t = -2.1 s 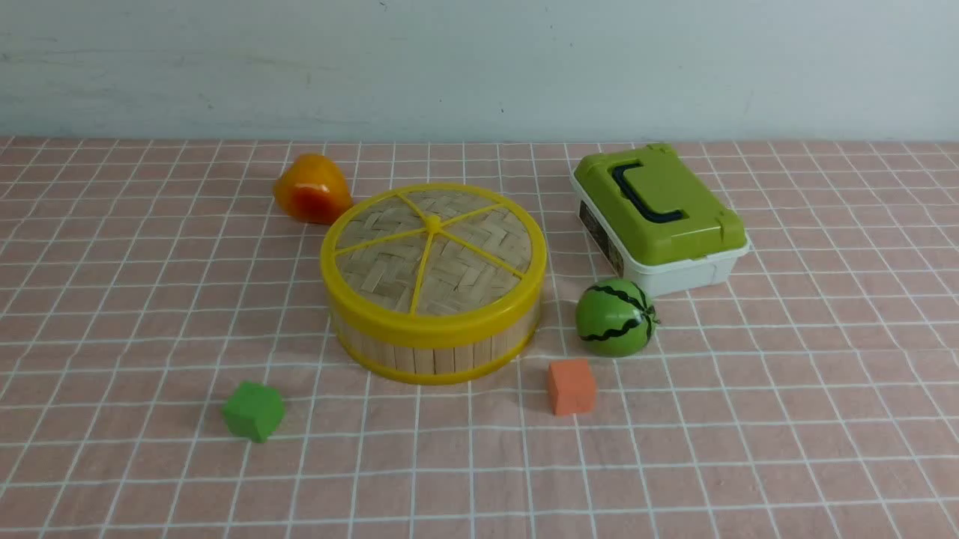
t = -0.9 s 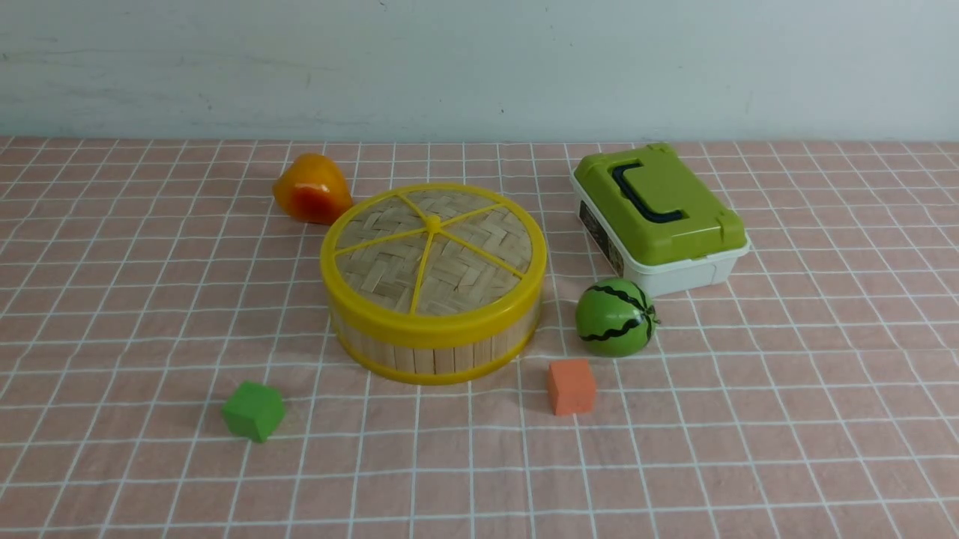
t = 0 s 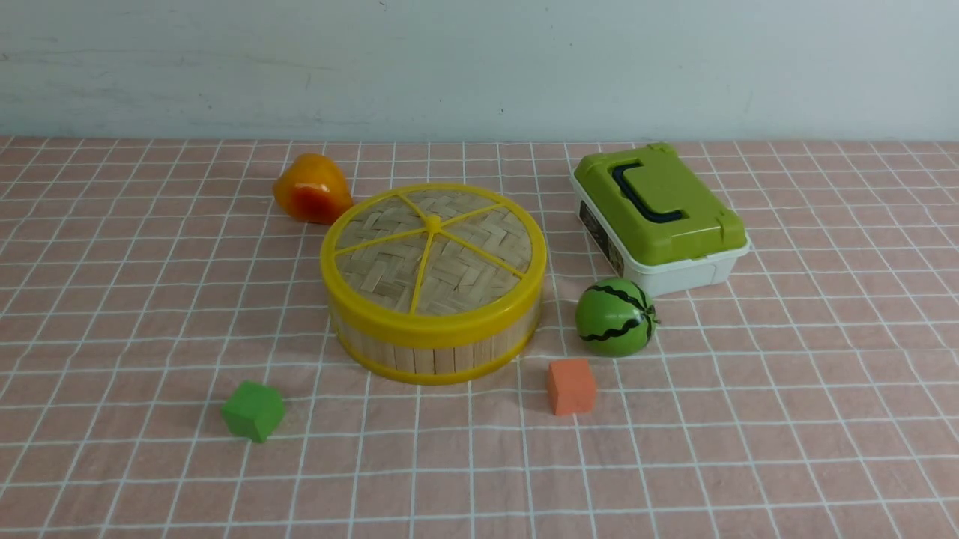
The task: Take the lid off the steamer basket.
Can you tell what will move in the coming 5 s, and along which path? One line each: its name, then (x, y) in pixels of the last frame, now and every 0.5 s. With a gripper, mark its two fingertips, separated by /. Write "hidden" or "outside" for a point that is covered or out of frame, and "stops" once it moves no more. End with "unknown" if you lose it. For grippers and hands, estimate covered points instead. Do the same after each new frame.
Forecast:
robot's left gripper: outside outside outside outside (167, 427)/(167, 427) (384, 248)/(385, 248) (405, 190)/(442, 195) (432, 213)/(461, 224) (427, 221)/(454, 230) (415, 214)/(445, 224) (426, 219)/(455, 228)

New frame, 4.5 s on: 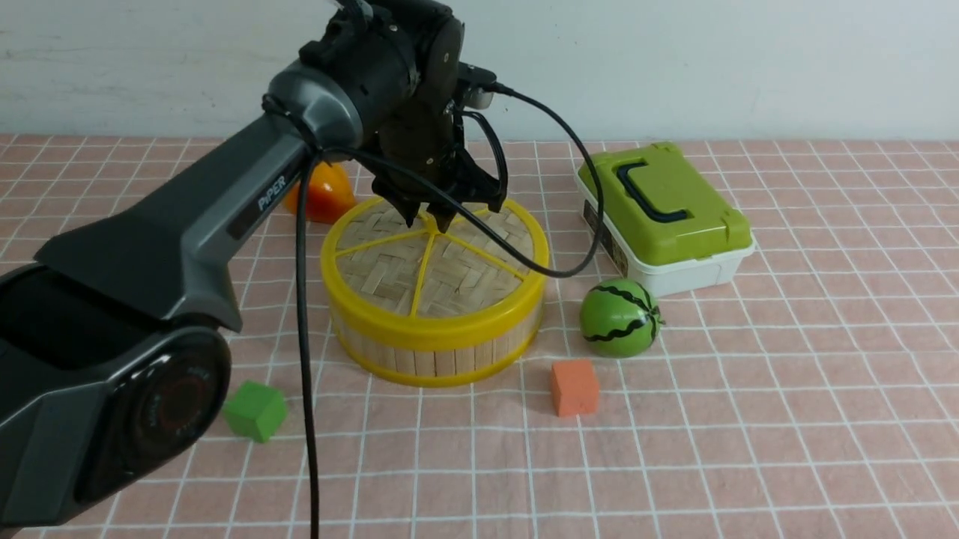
woven steamer lid with yellow rim: (435, 259) (435, 259) (429, 239) (358, 166) (163, 203) (206, 275) (214, 291) stops
robot's left gripper: (415, 214)/(445, 224) (426, 219)/(455, 228) (426, 226)/(437, 229) (329, 24)/(344, 28) (161, 208)/(175, 207) (200, 260)/(212, 259) (188, 245)/(221, 240) outside outside outside outside

